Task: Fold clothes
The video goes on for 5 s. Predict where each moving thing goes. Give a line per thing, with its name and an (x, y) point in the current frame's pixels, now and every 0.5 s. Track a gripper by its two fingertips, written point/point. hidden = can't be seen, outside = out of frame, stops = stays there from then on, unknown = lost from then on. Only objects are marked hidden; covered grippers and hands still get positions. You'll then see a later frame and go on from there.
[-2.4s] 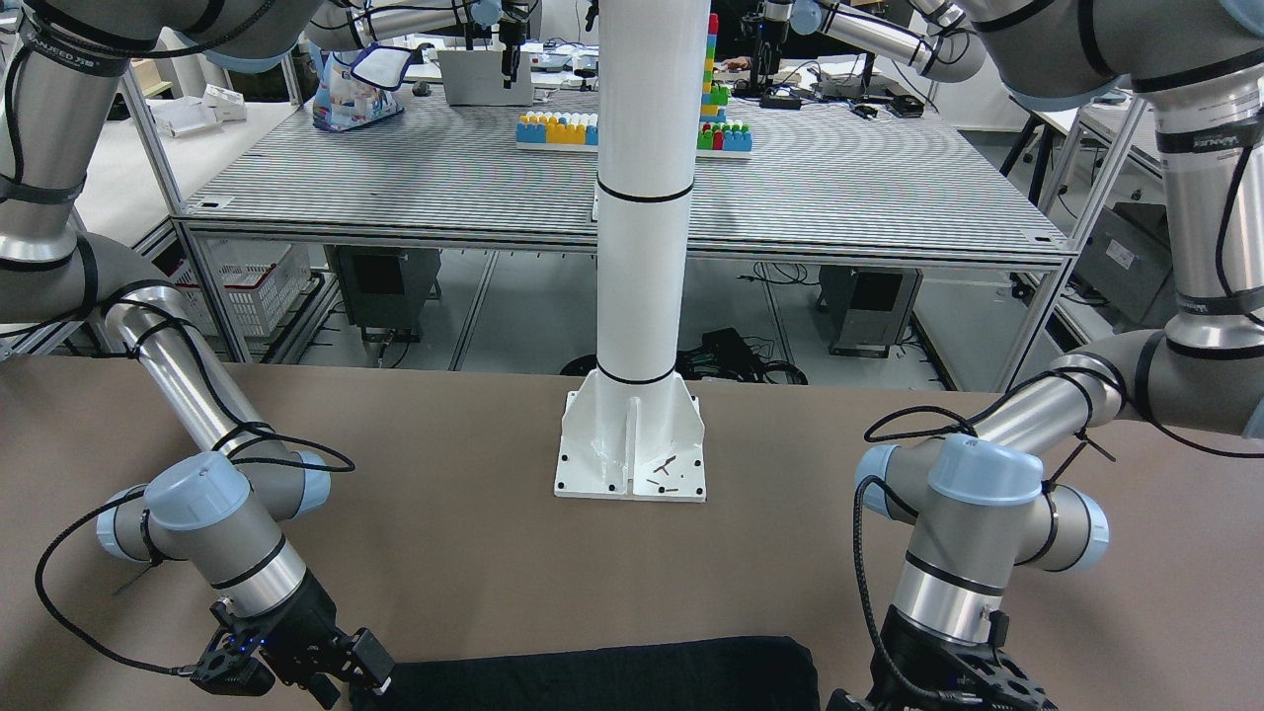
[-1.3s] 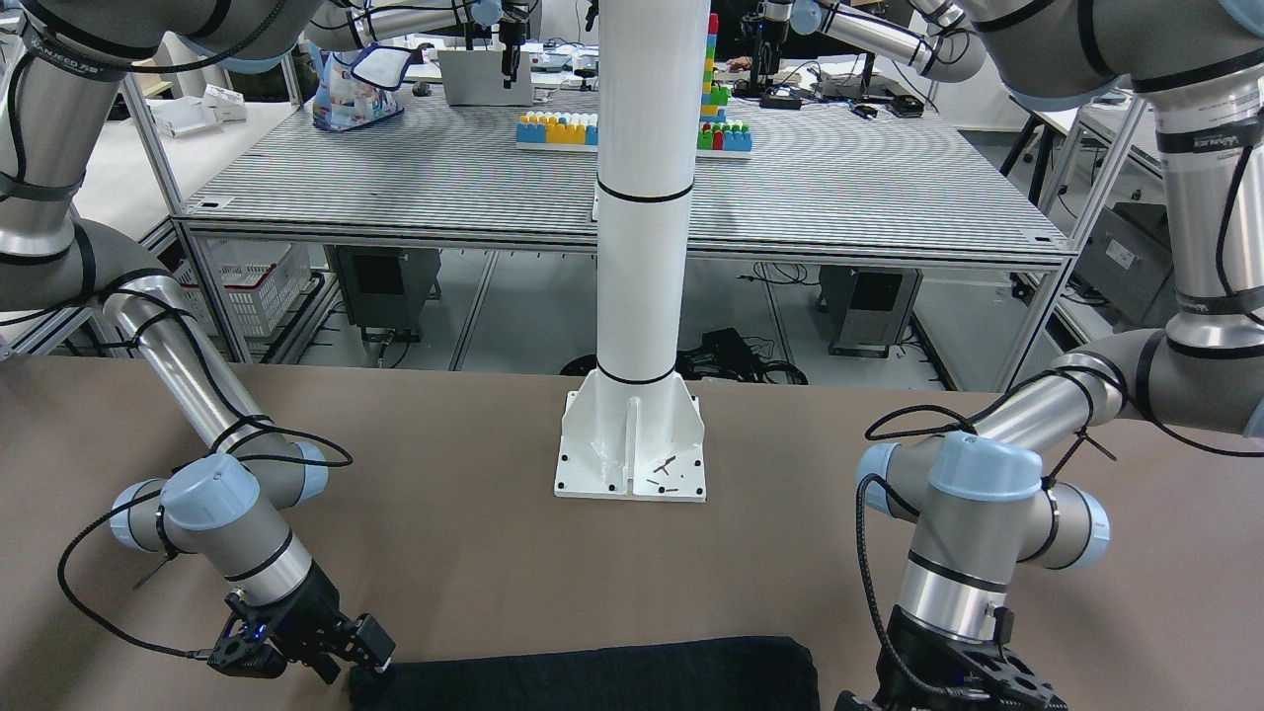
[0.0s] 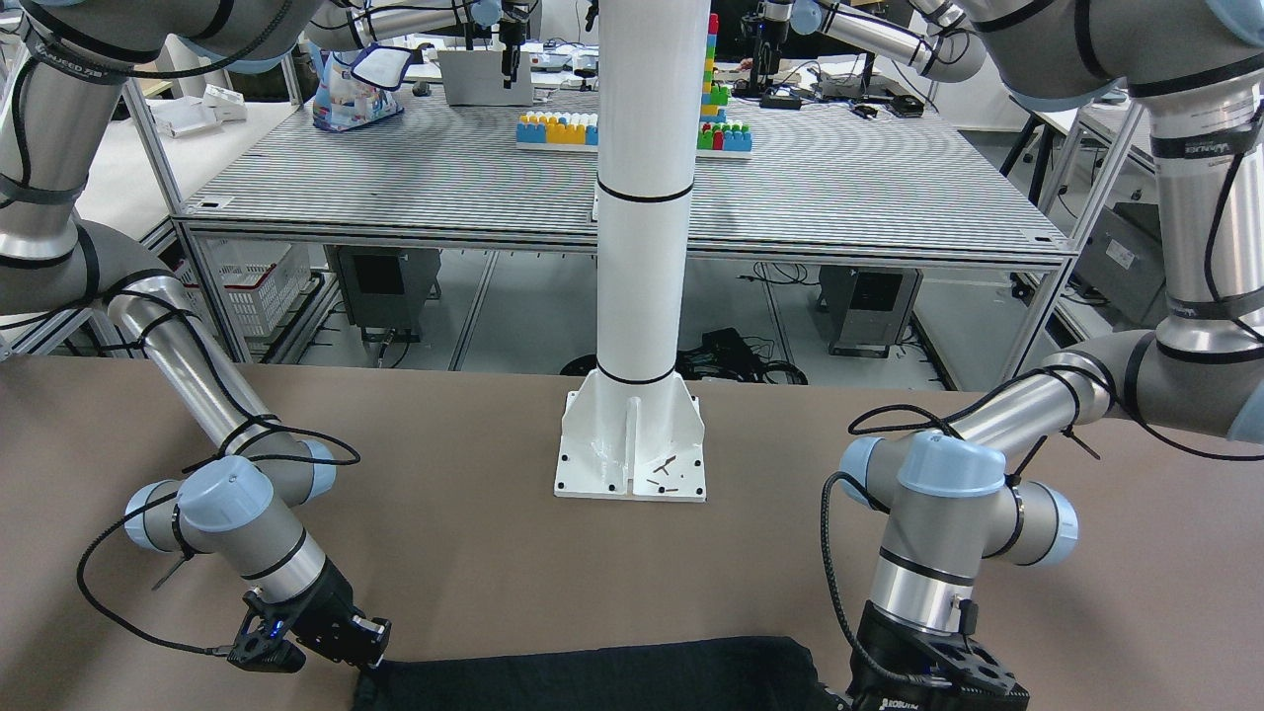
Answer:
dark folded garment: (608, 679) (603, 661) (598, 642) (593, 624) stops
left gripper: (371, 666)/(379, 662) (431, 602)/(439, 598) (491, 539)/(498, 535) (552, 476)/(558, 472) (506, 515)/(551, 494) (466, 554)/(518, 536) (428, 591)/(486, 577) (426, 596)/(483, 583) stops
right gripper: outside outside outside outside outside outside (808, 667)/(870, 671) (820, 688)/(881, 690) (825, 694)/(875, 696) (827, 692)/(860, 694) (829, 690)/(844, 692)

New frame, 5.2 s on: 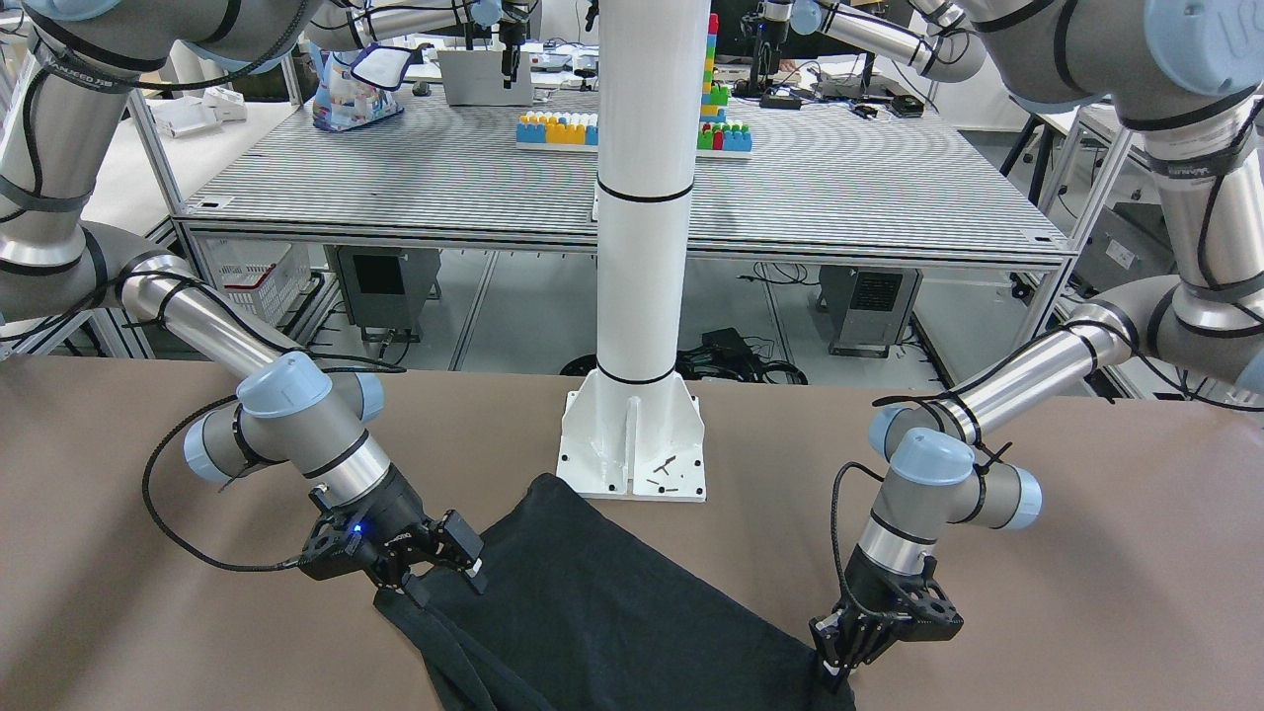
dark folded garment: (593, 624) (591, 622) (592, 629) (594, 635) (607, 643) stops
left gripper: (423, 602)/(482, 589) (422, 604)/(480, 591) (417, 607)/(476, 594) (413, 609)/(472, 597) (413, 610)/(472, 598) (409, 621)/(473, 609) (402, 643)/(474, 631) (394, 665)/(475, 653) (417, 649)/(497, 635) (459, 611)/(530, 592) (479, 594)/(539, 577)

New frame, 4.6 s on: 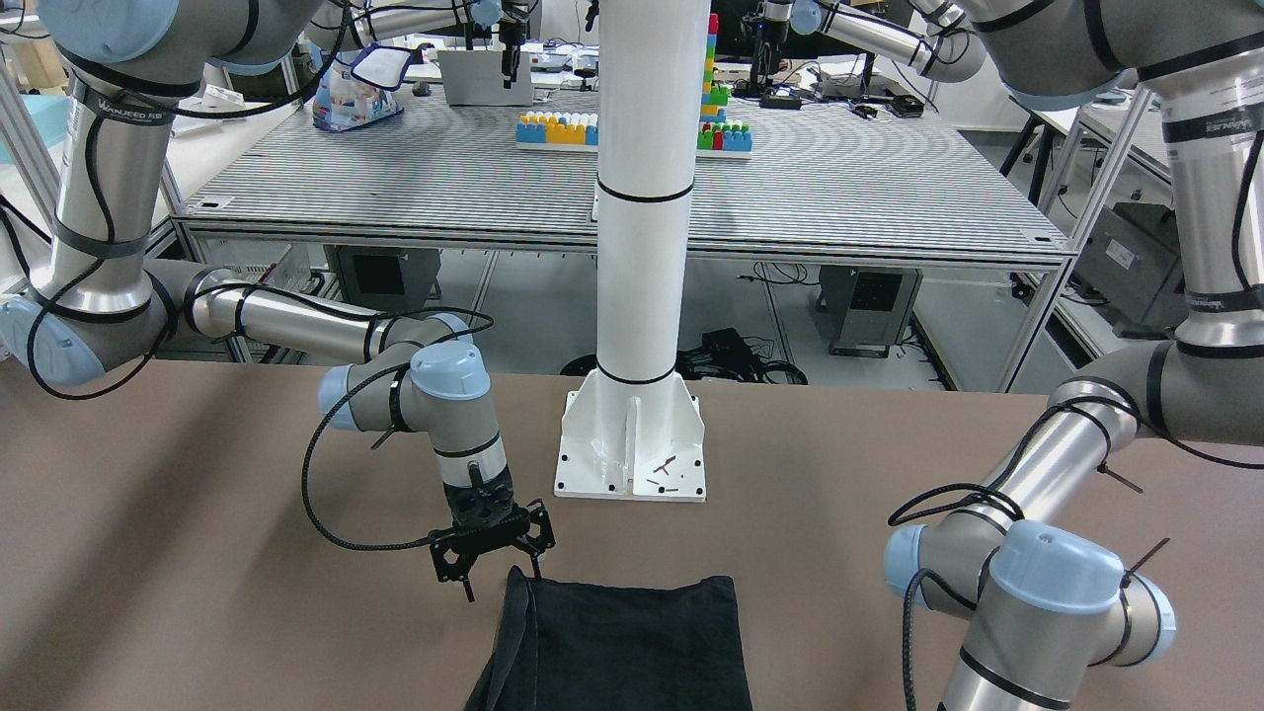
left gripper: (470, 600)/(539, 581) (483, 592)/(539, 576) (495, 584)/(538, 571) (504, 576)/(534, 567) (494, 574)/(516, 568) (484, 571)/(497, 568) (473, 569)/(481, 569) (463, 575)/(492, 567) (453, 580)/(503, 566) (439, 607)/(510, 590) (421, 691)/(504, 681)

